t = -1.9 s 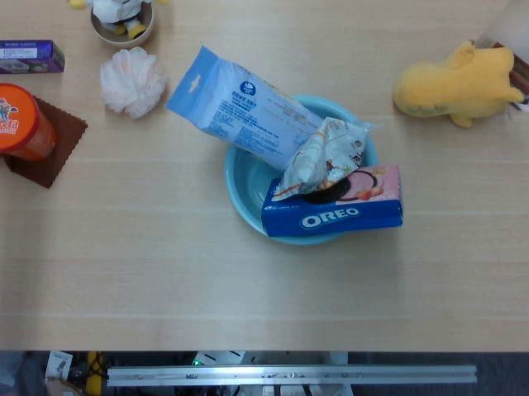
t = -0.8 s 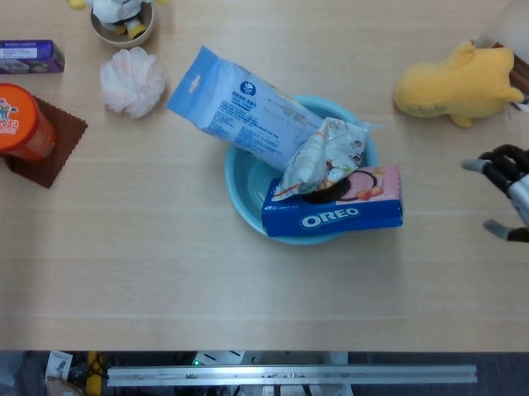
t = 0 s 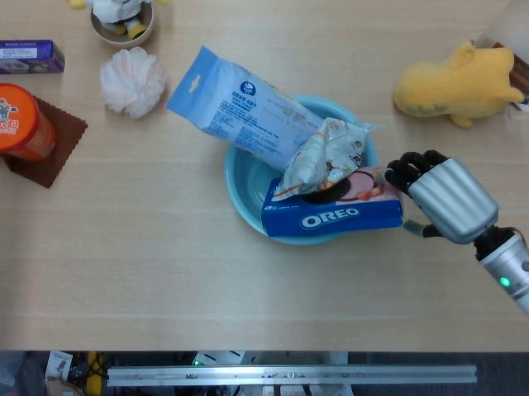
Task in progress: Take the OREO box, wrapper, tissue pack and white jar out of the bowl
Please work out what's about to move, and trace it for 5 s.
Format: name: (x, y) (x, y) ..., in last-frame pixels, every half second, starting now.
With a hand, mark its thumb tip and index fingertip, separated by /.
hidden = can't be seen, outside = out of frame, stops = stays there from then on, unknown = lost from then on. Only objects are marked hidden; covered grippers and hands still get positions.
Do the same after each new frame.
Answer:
blue and pink OREO box: (333, 202) (329, 202) (374, 194) (428, 162) (482, 148) (495, 157) (481, 155) (468, 154) (464, 160) (457, 181) (455, 186)
white snack wrapper: (324, 157) (324, 156) (336, 153) (345, 138) (367, 144) (378, 150) stops
light blue tissue pack: (246, 111) (246, 111) (254, 126) (262, 133) stops
silver five-fingered robot hand: (406, 224)/(378, 179) (394, 216)/(376, 178) (428, 206)/(408, 169) (482, 186)/(468, 140) outside outside (516, 171)/(506, 130) (503, 176)/(495, 133) (506, 197)/(490, 130) (486, 208)/(457, 135) (439, 192)/(392, 118)

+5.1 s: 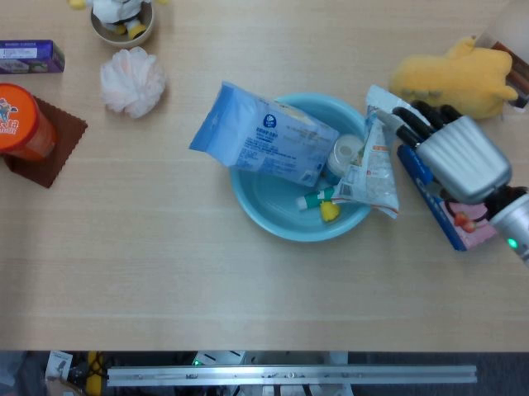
white snack wrapper: (379, 151) (378, 153) (381, 163) (429, 164) (477, 158) (460, 161) stops
silver five-fingered robot hand: (428, 187)/(378, 114) (402, 173)/(354, 116) (398, 166)/(376, 137) (449, 159)/(438, 133) (497, 155)/(483, 115) (466, 161)/(430, 79) (394, 160)/(352, 78) (348, 152)/(298, 71) (306, 152)/(251, 74) (277, 151)/(215, 74) (270, 150)/(216, 85)

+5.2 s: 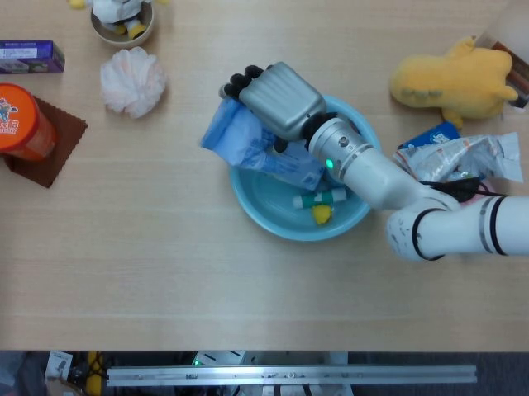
light blue tissue pack: (267, 141) (271, 134) (296, 84) (400, 25) (358, 45) (333, 45) (313, 34) (303, 29) stops
silver five-fingered robot hand: (270, 149)/(223, 94) (277, 138)/(240, 91) (329, 99)/(292, 45) (422, 38)/(388, 0) (378, 53)/(350, 0) (347, 48)/(320, 6) (337, 56)/(298, 12) (353, 131)/(310, 76) (362, 174)/(322, 132) (352, 182)/(314, 142) (348, 186)/(312, 146)

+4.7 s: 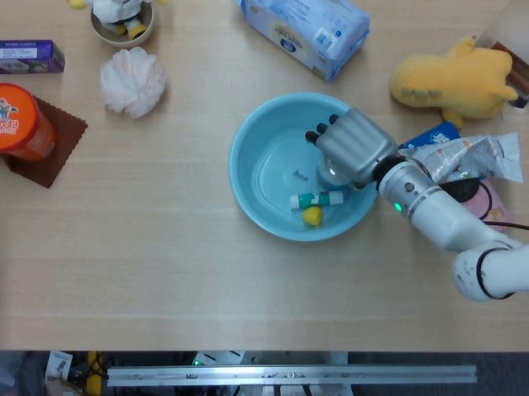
small white jar: (339, 166) (339, 166) (336, 165) (330, 160) (338, 127) (380, 97) (404, 106) (400, 124) (380, 133) (375, 139) (378, 130)
light blue plastic bowl: (305, 167) (305, 167) (305, 167) (305, 167) (305, 167) (305, 167) (305, 167) (305, 167) (295, 172) (287, 176) (287, 176)
green and white glue stick: (317, 200) (317, 200) (317, 200) (317, 200) (317, 200) (317, 200) (317, 200) (317, 200) (308, 203) (303, 206) (303, 206)
small yellow toy: (312, 216) (312, 216) (312, 216) (312, 216) (312, 216) (312, 216) (312, 216) (312, 216) (305, 220) (301, 223) (301, 223)
silver five-fingered robot hand: (349, 185)/(312, 144) (347, 186)/(312, 147) (344, 185)/(312, 148) (337, 179)/(308, 145) (350, 148)/(320, 109) (393, 119)/(367, 74) (414, 127)/(392, 84) (407, 142)/(386, 104) (387, 150)/(365, 115) (382, 156)/(360, 121) (390, 151)/(360, 99)

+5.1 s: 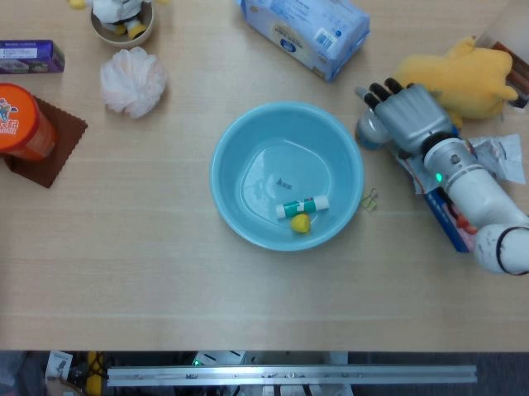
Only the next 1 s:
silver five-fingered robot hand: (391, 148)/(358, 91) (451, 114)/(427, 52) outside

